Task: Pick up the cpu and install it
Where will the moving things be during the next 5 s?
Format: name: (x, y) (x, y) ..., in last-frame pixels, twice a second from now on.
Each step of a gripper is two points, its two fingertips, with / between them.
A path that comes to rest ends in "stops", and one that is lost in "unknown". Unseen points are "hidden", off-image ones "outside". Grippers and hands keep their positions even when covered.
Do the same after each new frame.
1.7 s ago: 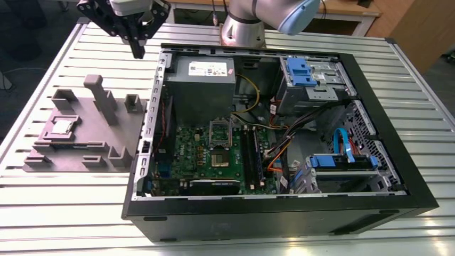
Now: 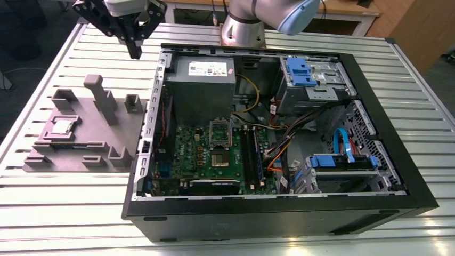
gripper: (138, 59)/(138, 59) (137, 60)/(137, 60) (136, 60)/(136, 60) (136, 60)/(135, 60) (135, 60)/(135, 60) (134, 60)/(134, 60) (134, 60)/(134, 60) (133, 60)/(133, 60) (131, 60)/(130, 60) stops

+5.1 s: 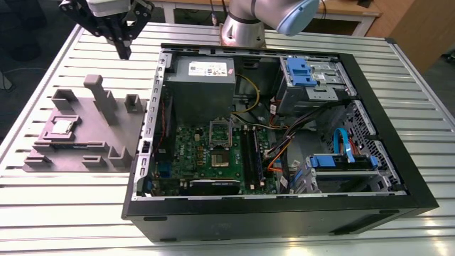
gripper: (127, 60)/(127, 60) (126, 60)/(126, 60) (126, 60)/(126, 60) (125, 60)/(125, 60) (120, 60)/(120, 60) (116, 60)/(116, 60) (111, 60)/(111, 60) (106, 60)/(105, 60) (101, 60)/(101, 60) (98, 60)/(98, 60) (96, 60)/(96, 60)

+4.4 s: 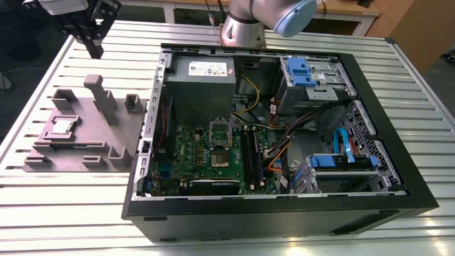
gripper: (99, 60)/(99, 60) (97, 60)/(97, 60) (95, 60)/(95, 60) (93, 60)/(93, 60) (92, 60)/(92, 60) (91, 60)/(91, 60) (89, 60)/(89, 60) (88, 60)/(87, 60) (85, 60)/(85, 60) (83, 60)/(83, 60) (79, 60)/(78, 60)

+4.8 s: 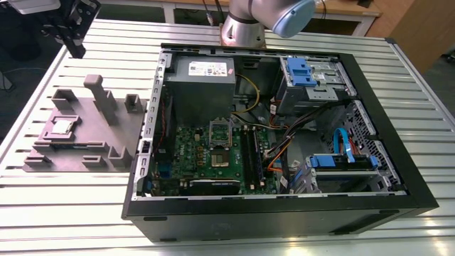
gripper: (81, 60)/(81, 60) (76, 60)/(76, 60) (74, 60)/(74, 60) (71, 60)/(71, 60) (68, 60)/(68, 60) (63, 60)/(63, 60) (56, 60)/(56, 60) (49, 60)/(49, 60) (42, 60)/(42, 60) (37, 60)/(37, 60) (30, 60)/(30, 60)

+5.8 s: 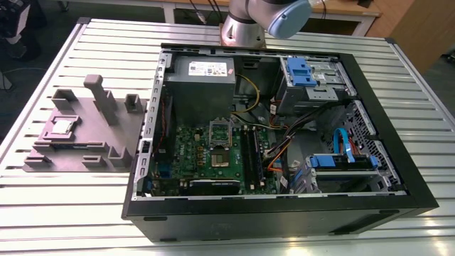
gripper: (20, 60)/(20, 60) (16, 60)/(16, 60) (16, 60)/(16, 60) (16, 60)/(16, 60) (16, 60)/(15, 60) (25, 60)/(5, 59) (29, 60)/outside (30, 60)/outside stops

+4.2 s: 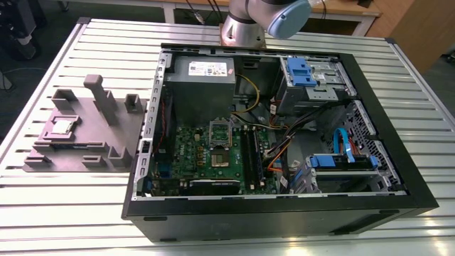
gripper: (31, 61)/outside (31, 61)/(0, 61) (32, 62)/(1, 62) (32, 63)/(1, 62) (32, 63)/(2, 63) (33, 64)/(3, 64) (33, 64)/(3, 64) (35, 67)/(5, 67) stops

